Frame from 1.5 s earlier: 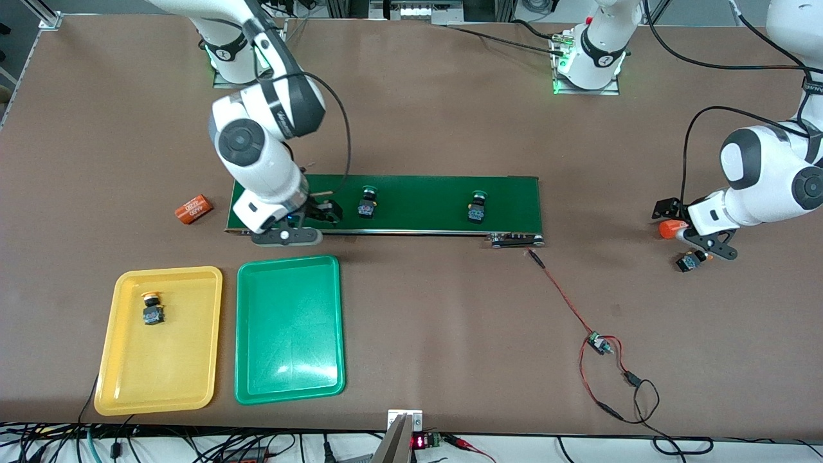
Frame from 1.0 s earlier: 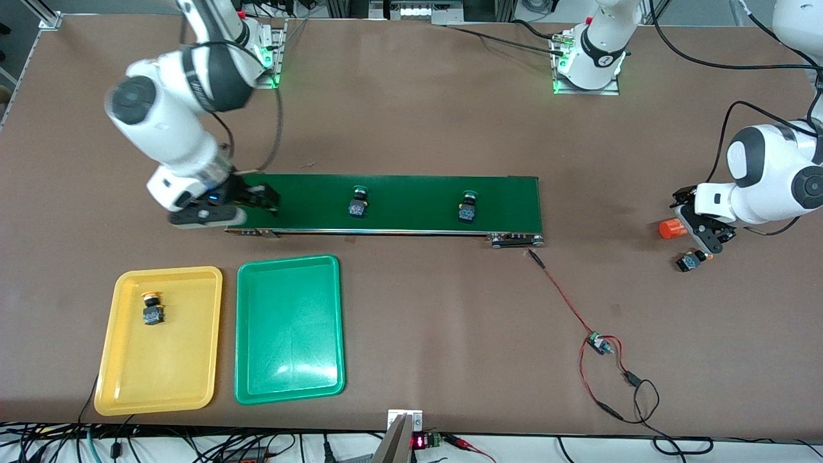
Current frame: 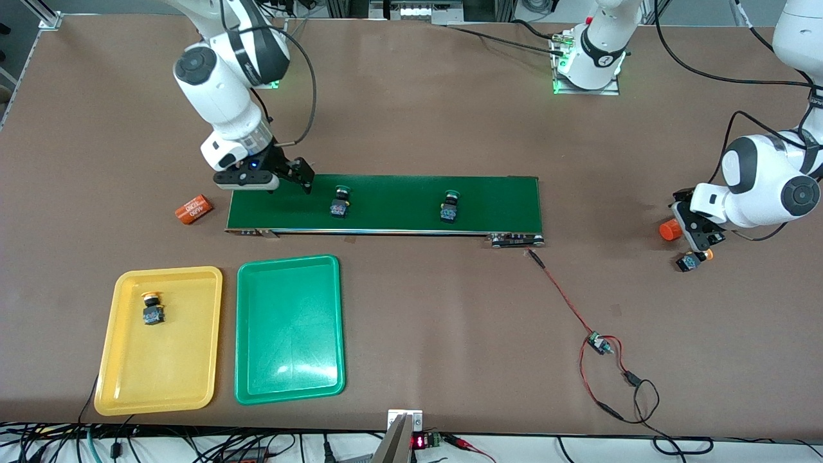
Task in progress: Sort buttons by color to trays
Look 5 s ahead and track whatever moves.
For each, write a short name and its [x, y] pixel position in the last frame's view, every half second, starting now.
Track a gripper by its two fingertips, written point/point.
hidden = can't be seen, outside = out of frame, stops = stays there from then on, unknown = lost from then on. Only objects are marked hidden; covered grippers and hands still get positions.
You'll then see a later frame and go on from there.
green-capped push button: [339, 202] [332, 202] [324, 202] [315, 202] [307, 202] [298, 202] [291, 202] [285, 203] hidden [255, 278] [279, 287]
green-capped push button: [449, 207] [440, 207] [432, 207] [424, 207] [415, 206] [407, 206] [400, 206] [392, 206] [385, 206] [377, 206] [369, 206]
orange cylinder: [676, 229] [672, 230] [668, 232] [639, 227] [572, 213] [516, 200] [502, 193] [504, 198] [507, 204] [501, 205] [493, 205]
robot's left gripper: [672, 207]/[688, 236] [674, 217]/[683, 238] [677, 225]/[684, 241] [638, 224]/[640, 242] [570, 214]/[566, 232] [518, 192]/[511, 208] [504, 186]/[497, 202] [505, 193]/[499, 209] [510, 196]/[505, 214] [517, 200]/[512, 233] [629, 235]/[646, 271]
robot's right gripper: [273, 192]/[307, 192] [282, 197]/[315, 199] [289, 196]/[322, 198] [293, 197]/[327, 195] [290, 200]/[323, 198] [278, 211]/[305, 209] [285, 213]/[300, 212] [252, 222]/[269, 220] [205, 262]/[223, 258] [258, 294]/[274, 289] [268, 303]/[284, 298]

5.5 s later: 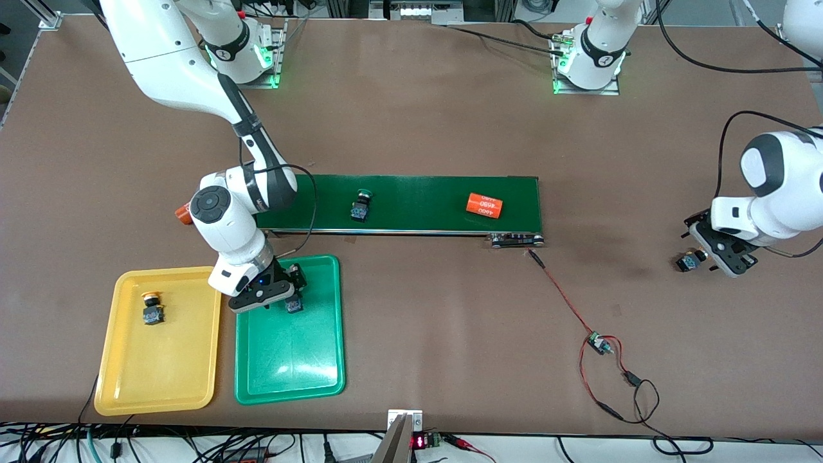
green-capped push button: [360, 206] [351, 206] [343, 206] [335, 206] [327, 206] [319, 206] [312, 206] [302, 206] [293, 206] [285, 206] [278, 206]
orange cylinder: [484, 205] [475, 205] [466, 205] [458, 205] [450, 205] [443, 204] [435, 203] [427, 202] [419, 198] [410, 198] [401, 199]
robot's left gripper: [685, 237]/[711, 267] [671, 242]/[694, 270] [675, 248]/[698, 275] [674, 246]/[695, 272] [681, 254]/[690, 267] [678, 251]/[688, 264] [610, 235]/[623, 246] [543, 217]/[559, 223] [521, 214]/[537, 216] [516, 220]/[532, 222] [511, 223]/[526, 224]
robot's right gripper: [268, 305]/[298, 295] [266, 290]/[302, 281] [233, 249]/[272, 241] [210, 216]/[249, 210] [213, 189]/[250, 185] [237, 180]/[273, 177] [261, 190]/[295, 190] [273, 198]/[306, 198] [272, 205]/[305, 205] [272, 216]/[295, 216] [274, 220]/[289, 220]

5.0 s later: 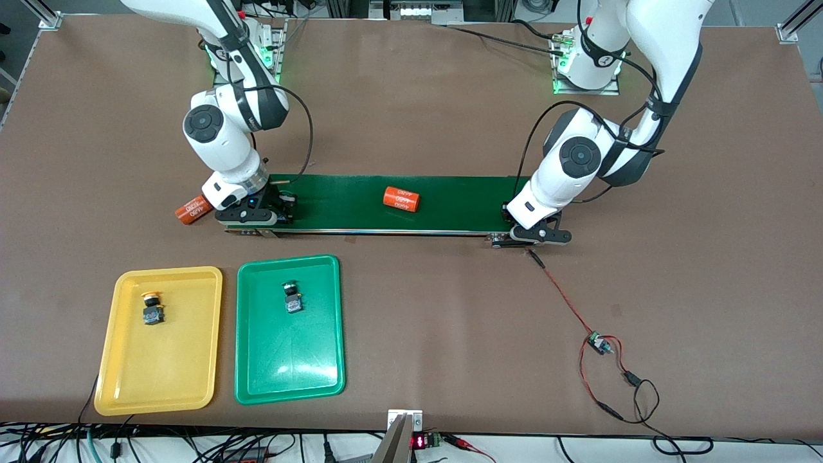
green-capped push button: [293, 297] [293, 297] [293, 297] [296, 301] [306, 315] [319, 342] stops
green-capped push button: [278, 206] [254, 232] [265, 277] [284, 296] [292, 297] stops
yellow-capped push button: hidden hidden hidden hidden [505, 205] [498, 205] [489, 205] [481, 204] [473, 204] [466, 204] [458, 203]
orange cylinder: [401, 199] [392, 198] [384, 198] [375, 198] [366, 198] [357, 198] [348, 198] [339, 198] [332, 198] [324, 197] [318, 197]
robot's left gripper: [511, 223]/[526, 224] [512, 219]/[528, 221] [513, 214]/[528, 215] [502, 213]/[535, 218] [524, 211]/[566, 214] [628, 243]/[673, 235] [708, 232]/[756, 216] [712, 229]/[765, 226] [709, 216]/[762, 213] [710, 214]/[761, 214] [723, 203]/[776, 202]
robot's right gripper: [274, 220]/[289, 220] [235, 244]/[252, 242] [263, 296]/[280, 291] [279, 315]/[295, 308] [283, 315]/[303, 306] [277, 315]/[312, 300] [266, 283]/[303, 272] [244, 241]/[283, 238] [256, 232]/[293, 235] [270, 227]/[306, 231] [293, 216]/[330, 220]

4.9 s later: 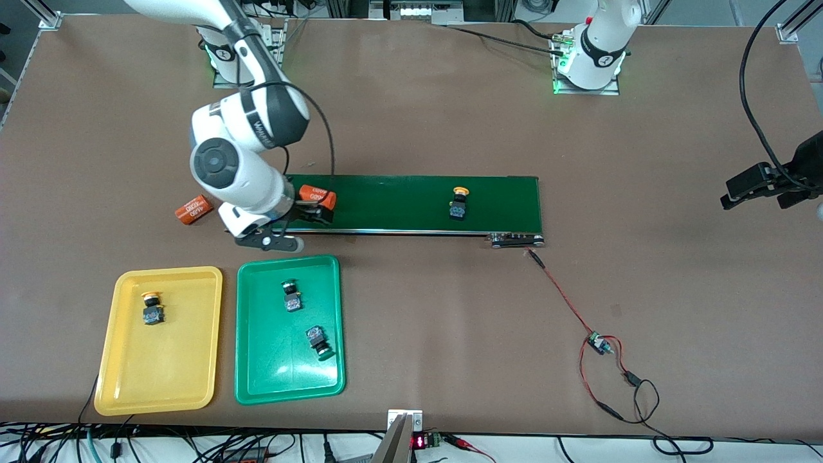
yellow-capped push button: [459, 203] [451, 203] [443, 203] [436, 203] [428, 203] [421, 203] [413, 203] [406, 203] [399, 202] [391, 202] [385, 202]
orange cylinder: [318, 197] hidden [301, 195] [294, 195] [286, 195] [278, 195] [271, 195] [264, 195] [257, 195] [251, 195] [243, 195]
robot's left gripper: [724, 204]/[776, 204] [720, 192]/[772, 191] [721, 189]/[773, 189] [732, 190]/[784, 188] [732, 189]/[784, 187] [732, 188]/[784, 186] [732, 186]/[784, 185] [731, 186]/[784, 185] [729, 186]/[782, 185] stops
robot's right gripper: [289, 218]/[325, 222] [310, 218]/[347, 220] [337, 224]/[373, 223] [343, 222]/[379, 222] [342, 223]/[378, 223] [334, 218]/[369, 219] [334, 218]/[369, 219] [335, 210]/[369, 211] [270, 225]/[306, 224] [191, 226]/[231, 224] [179, 193]/[218, 192]

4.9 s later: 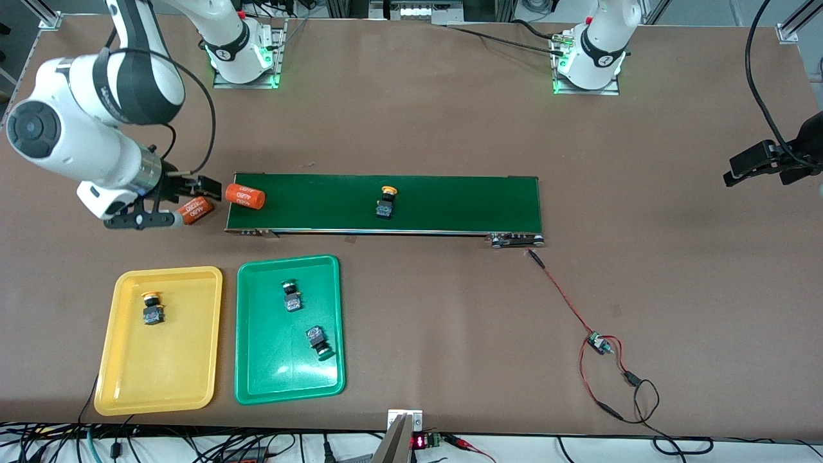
yellow-capped push button: [386, 202] [378, 202] [370, 202] [362, 202] [355, 202] [348, 202] [339, 202] [330, 202] [324, 202] [318, 202] [298, 208]
orange cylinder: [244, 195] [237, 195] [224, 190] [212, 185] [217, 178] stops
robot's right gripper: [178, 198]/[217, 196] [212, 183]/[248, 183] [246, 180]/[282, 180] [269, 183]/[303, 184] [281, 186]/[315, 189] [298, 190]/[333, 194] [300, 192]/[334, 196] [303, 201]/[337, 205] [304, 208]/[337, 212] [301, 209]/[329, 214] [304, 213]/[319, 215]

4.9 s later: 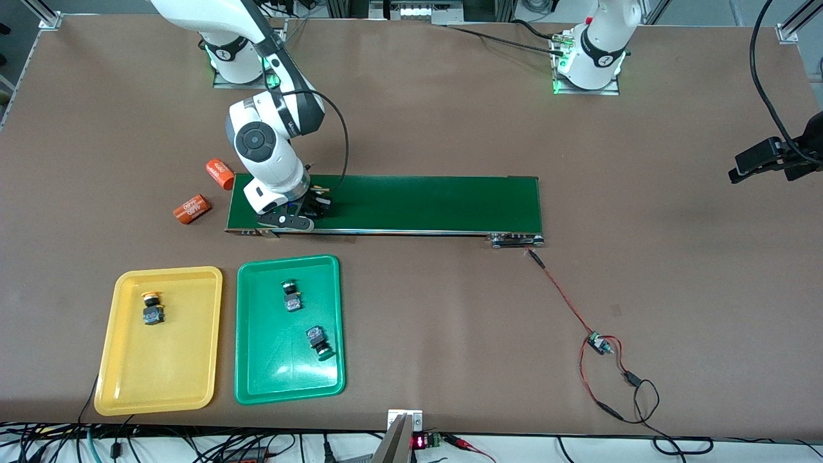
yellow-capped push button: [312, 202] [261, 224] [211, 251] [178, 283] [183, 294] stops
robot's right gripper: [306, 212]/[321, 215] [288, 221]/[303, 223] [195, 263]/[213, 262] [174, 300]/[190, 295] [170, 306]/[196, 299] [169, 292]/[204, 284] [135, 231]/[176, 227] [91, 170]/[139, 166] [107, 157]/[155, 153] [87, 149]/[137, 147] [84, 145]/[134, 146]

